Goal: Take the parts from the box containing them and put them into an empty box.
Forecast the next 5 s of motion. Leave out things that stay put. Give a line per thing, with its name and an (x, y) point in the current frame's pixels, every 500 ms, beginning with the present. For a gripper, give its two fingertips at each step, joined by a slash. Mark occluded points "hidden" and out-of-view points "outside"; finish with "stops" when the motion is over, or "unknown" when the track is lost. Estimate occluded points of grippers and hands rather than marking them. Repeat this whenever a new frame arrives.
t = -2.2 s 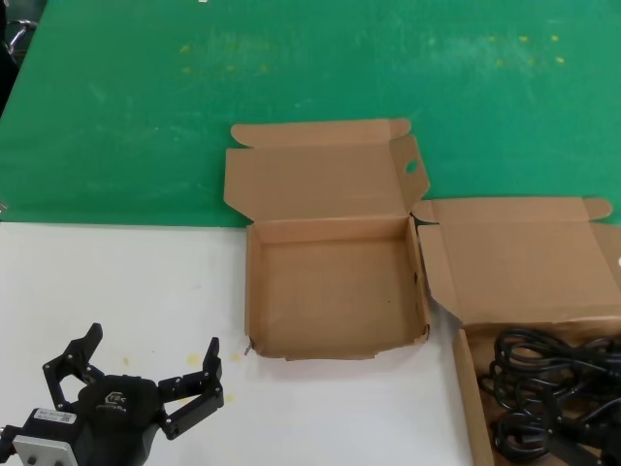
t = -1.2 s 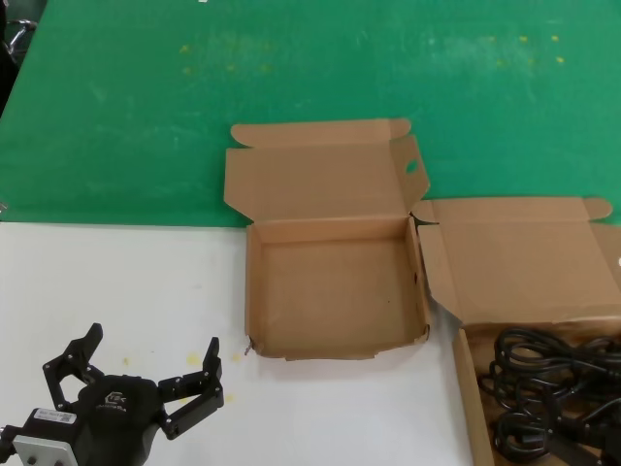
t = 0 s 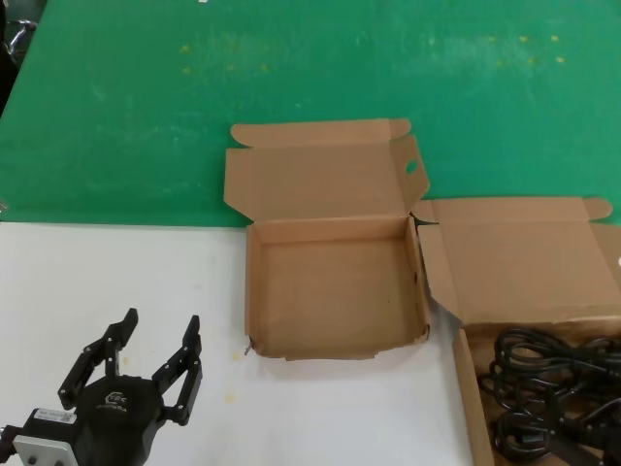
left gripper: (133, 310)/(196, 317) (153, 310)/(176, 311) (162, 310)/(170, 311) stops
right gripper: (549, 390)/(619, 370) (545, 401)/(619, 363) (557, 411)/(619, 347) (560, 414)/(604, 335) (560, 417)/(583, 324) (561, 419)/(562, 314) (557, 403)/(554, 324) (551, 382)/(550, 340) (547, 367)/(547, 348) (544, 356)/(544, 348) (548, 350)/(549, 336)

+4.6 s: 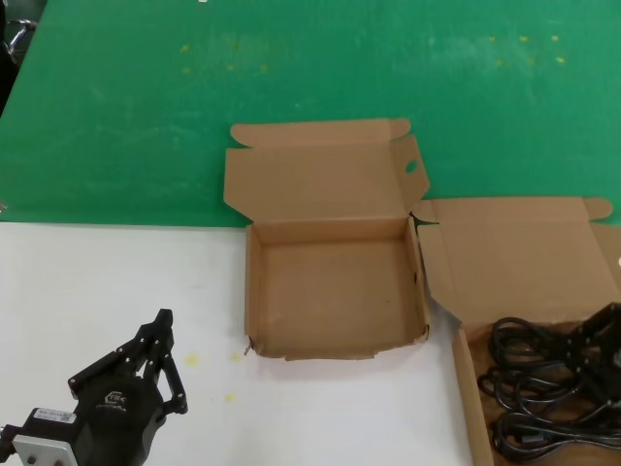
bundled black power cord: (554, 352) (554, 352) (554, 352) (554, 352) (554, 352) (554, 352) (554, 352) (554, 357) (556, 360) (552, 337) (529, 275)
right gripper: (543, 353)/(544, 343) (549, 349)/(550, 335) (553, 352)/(554, 328) (557, 371)/(558, 318) (561, 388)/(562, 306) (562, 391)/(560, 308) (557, 380)/(555, 325) (552, 368)/(551, 347) (554, 363)/(553, 352) (550, 339)/(549, 329) (529, 276)/(529, 267)

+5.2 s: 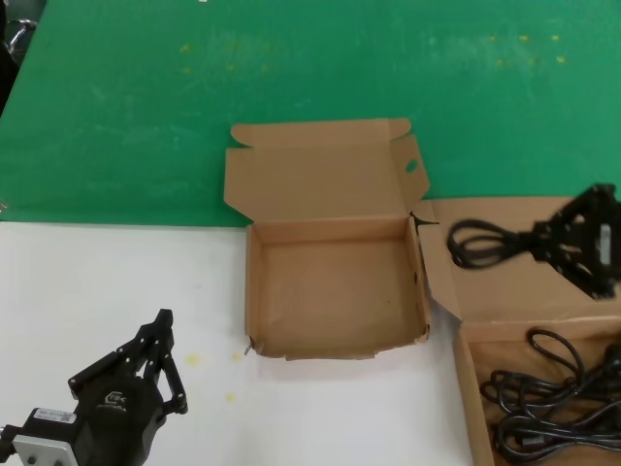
bundled black power cord: (516, 245) (420, 201) (366, 216) (339, 242) (337, 253) (326, 271) stops
right gripper: (517, 245)/(517, 236) (419, 203)/(419, 194) (362, 219)/(362, 211) (333, 246)/(334, 238) (332, 257)/(333, 244) (333, 273)/(338, 234) (343, 277)/(350, 204) (376, 260)/(401, 158) (423, 211)/(505, 106) (452, 209)/(562, 133) (455, 217)/(566, 144)

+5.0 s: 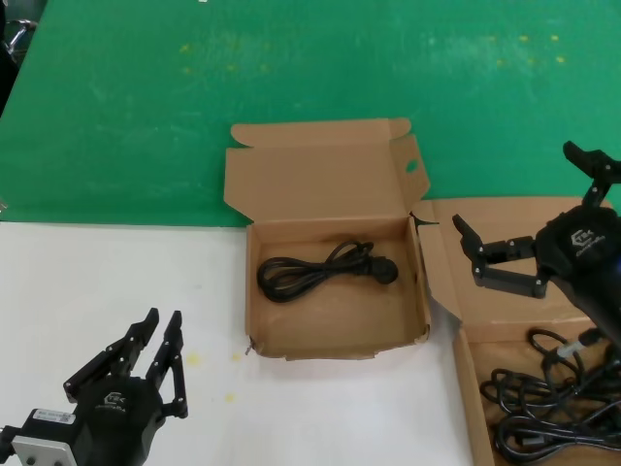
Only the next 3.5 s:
left gripper: (154, 310)/(178, 312) (128, 313)/(194, 319) (101, 322)/(206, 333) (88, 330)/(206, 342) (84, 333)/(203, 344) stops
right gripper: (455, 217)/(566, 144) (470, 243)/(583, 184) (488, 276)/(602, 232) (507, 313)/(619, 282) (530, 355)/(619, 330) (542, 377)/(619, 357) stops

